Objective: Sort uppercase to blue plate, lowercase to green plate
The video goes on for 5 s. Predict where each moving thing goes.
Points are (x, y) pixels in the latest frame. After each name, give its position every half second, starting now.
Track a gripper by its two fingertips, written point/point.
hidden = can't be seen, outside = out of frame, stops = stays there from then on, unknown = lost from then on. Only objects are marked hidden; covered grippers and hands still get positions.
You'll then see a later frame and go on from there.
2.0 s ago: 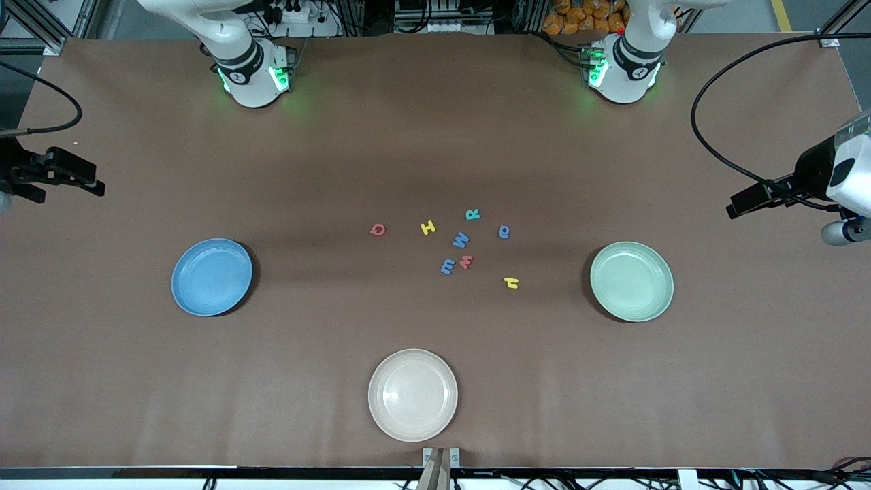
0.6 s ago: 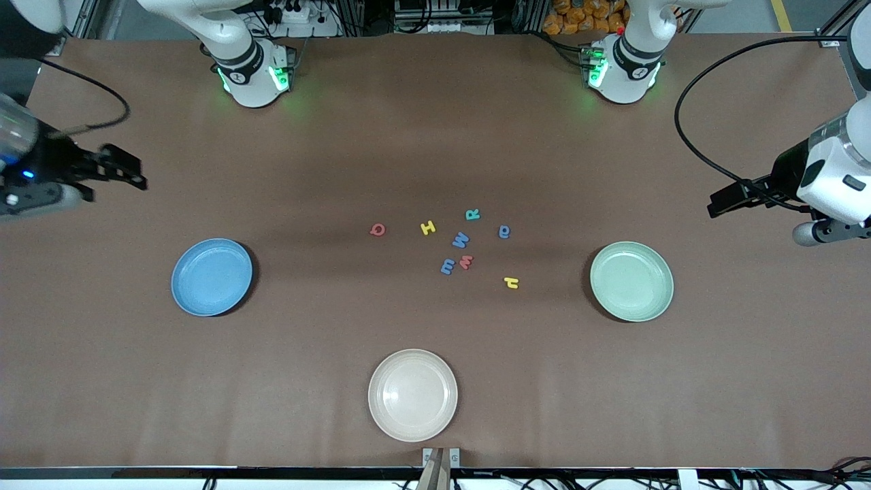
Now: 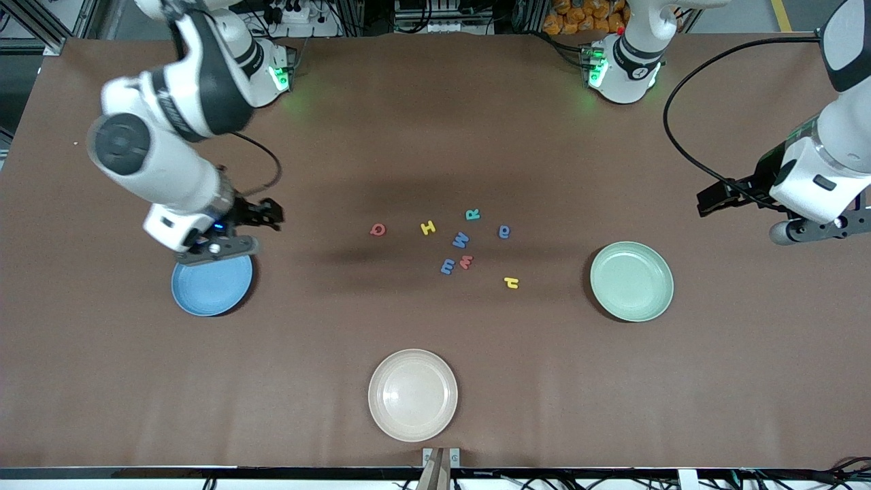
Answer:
robot's left gripper: (701, 213)/(754, 204) (676, 216)/(728, 210) (629, 242)/(676, 248) (604, 265)/(642, 288) (573, 283)/(601, 315) (542, 288)/(562, 323) (515, 281)/(527, 317) (508, 279)/(518, 314) (505, 273)/(514, 308) (506, 270)/(514, 304) (507, 268)/(515, 300)
robot's right gripper: (236, 235)/(277, 227) (318, 251)/(353, 247) (375, 243)/(399, 228) (374, 250)/(392, 229) (377, 250)/(389, 226) (375, 250)/(383, 226) (377, 243)/(384, 218) stops

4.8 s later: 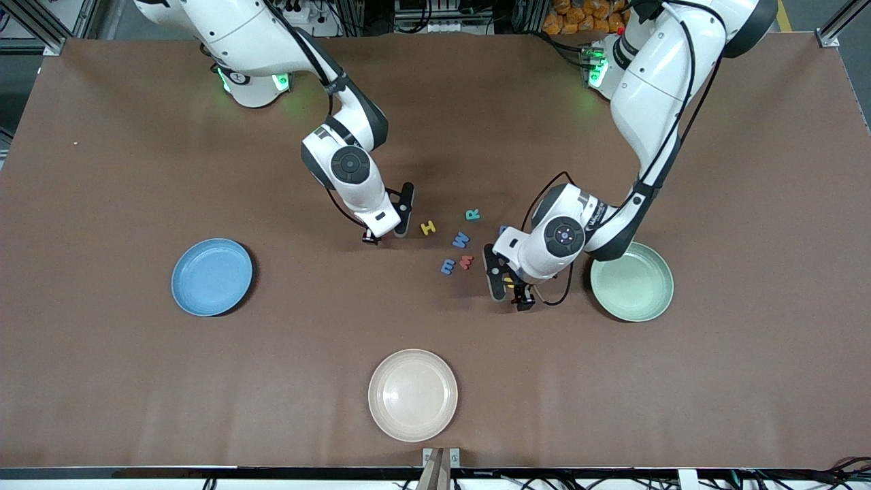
yellow lowercase letter: (512, 283) hidden hidden hidden hidden (550, 291) hidden hidden hidden (615, 255) (615, 255)
robot's left gripper: (506, 267)/(515, 301) (507, 272)/(513, 298) (507, 278)/(510, 292) (507, 279)/(509, 291) (513, 281)/(516, 293) (547, 285)/(551, 298) (594, 285)/(597, 297) (622, 280)/(626, 293) (628, 279)/(633, 291) (643, 281)/(654, 303) (678, 284)/(705, 320)
robot's right gripper: (376, 238)/(380, 215) (373, 238)/(378, 217) (373, 238)/(378, 218) (374, 237)/(378, 221) (357, 241)/(360, 228) (248, 264)/(255, 251) (188, 276)/(197, 263) (185, 292)/(201, 271) (189, 279)/(221, 247) (265, 253)/(302, 228) (346, 224)/(383, 206)

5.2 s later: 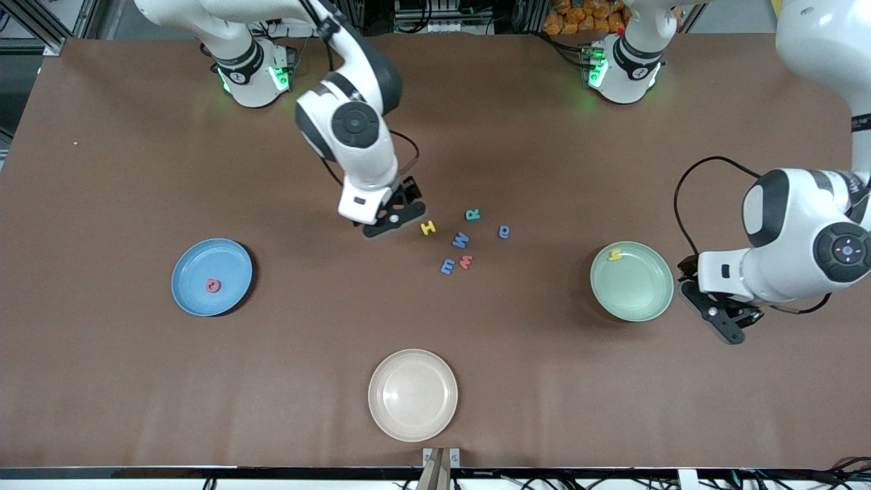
yellow letter H: (427, 227) hidden hidden hidden hidden hidden (331, 260) hidden hidden (232, 279) (231, 280)
robot's left gripper: (683, 280)/(716, 314) (677, 265)/(724, 277) (666, 256)/(716, 258) (633, 246)/(681, 252) (593, 229)/(638, 237) (554, 224)/(595, 231) (521, 221)/(558, 227) (500, 220)/(534, 230) (487, 217)/(519, 230) (487, 216)/(518, 229) (493, 219)/(523, 232)
robot's right gripper: (370, 223)/(406, 207) (409, 228)/(438, 217) (416, 228)/(443, 218) (417, 228)/(441, 218) (419, 230)/(439, 222) (413, 240)/(425, 236) (320, 259)/(334, 255) (225, 271)/(238, 267) (210, 271)/(224, 268) (196, 274)/(225, 265) (131, 274)/(174, 256)

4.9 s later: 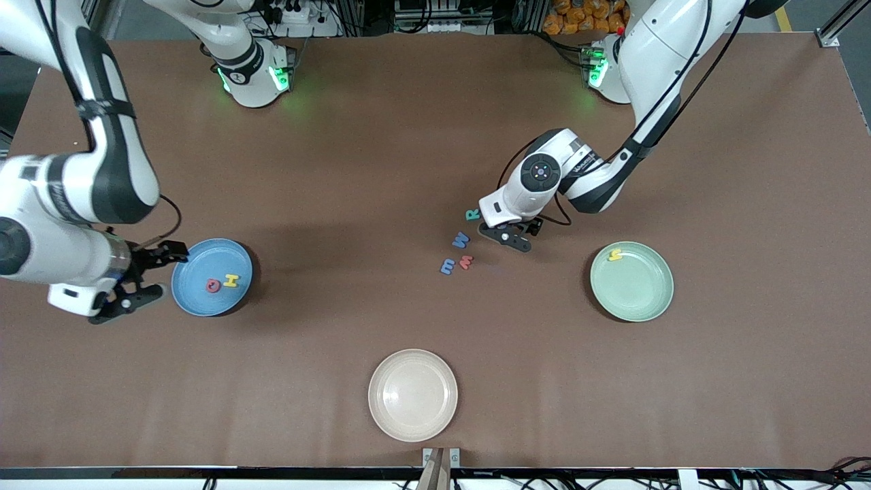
robot's left gripper: (490, 217)/(520, 230) (498, 222)/(526, 234) (495, 224)/(523, 235) (491, 225)/(517, 235) (491, 225)/(515, 234) (494, 227)/(513, 235) (497, 229)/(512, 235) (497, 229)/(510, 235) (498, 230)/(508, 234) (499, 230)/(509, 234) (523, 238)/(532, 242)
robot's right gripper: (144, 276)/(185, 259) (141, 273)/(187, 259) (214, 257)/(261, 249) (291, 240)/(335, 236) (299, 242)/(340, 238) (299, 242)/(339, 239) (326, 242)/(365, 241) (357, 242)/(395, 246) (384, 239)/(419, 248) (403, 239)/(433, 250) (415, 238)/(443, 249)

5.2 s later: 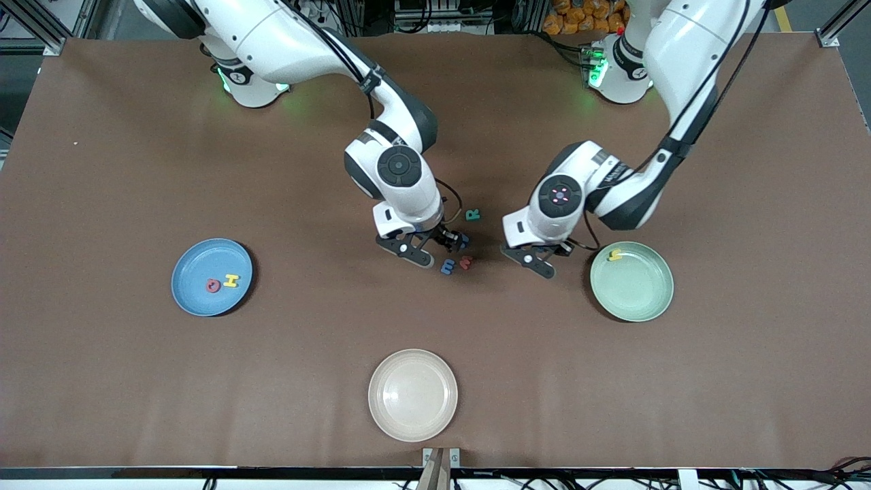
blue letter W: (460, 241) (460, 241) (460, 241) hidden hidden (416, 264) hidden hidden hidden (222, 297) (222, 297)
robot's left gripper: (536, 242)/(546, 248) (599, 259)/(608, 266) (625, 259)/(636, 267) (622, 257)/(653, 279) (626, 262)/(663, 282) (626, 261)/(665, 279) (587, 255)/(627, 268) (543, 241)/(583, 252) (518, 236)/(557, 247) (487, 244)/(523, 258) (463, 236)/(494, 254)
robot's right gripper: (423, 237)/(449, 248) (442, 230)/(467, 241) (451, 236)/(473, 245) (453, 239)/(470, 246) (454, 242)/(466, 247) (428, 252)/(441, 257) (370, 268)/(385, 272) (268, 284)/(284, 285) (196, 288)/(211, 286) (197, 288)/(221, 282) (171, 280)/(212, 270)

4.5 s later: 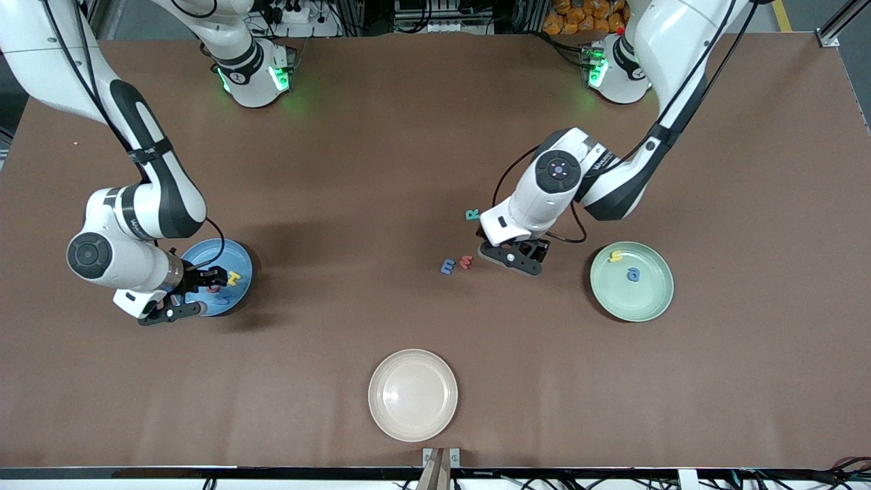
robot's left gripper: (487, 244)/(522, 259) (463, 236)/(494, 254) (464, 244)/(493, 262) (456, 250)/(486, 268) (451, 248)/(480, 266) (454, 251)/(479, 267) (456, 254)/(477, 267) (454, 254)/(474, 268) (456, 258)/(475, 271) stops
robot's right gripper: (196, 288)/(222, 282) (171, 280)/(211, 270) (149, 253)/(196, 243) (113, 235)/(163, 227) (103, 235)/(155, 226) (103, 238)/(155, 230) (90, 240)/(144, 232) (29, 236)/(87, 234) (10, 233)/(67, 233) (3, 225)/(59, 227) (1, 221)/(56, 224)

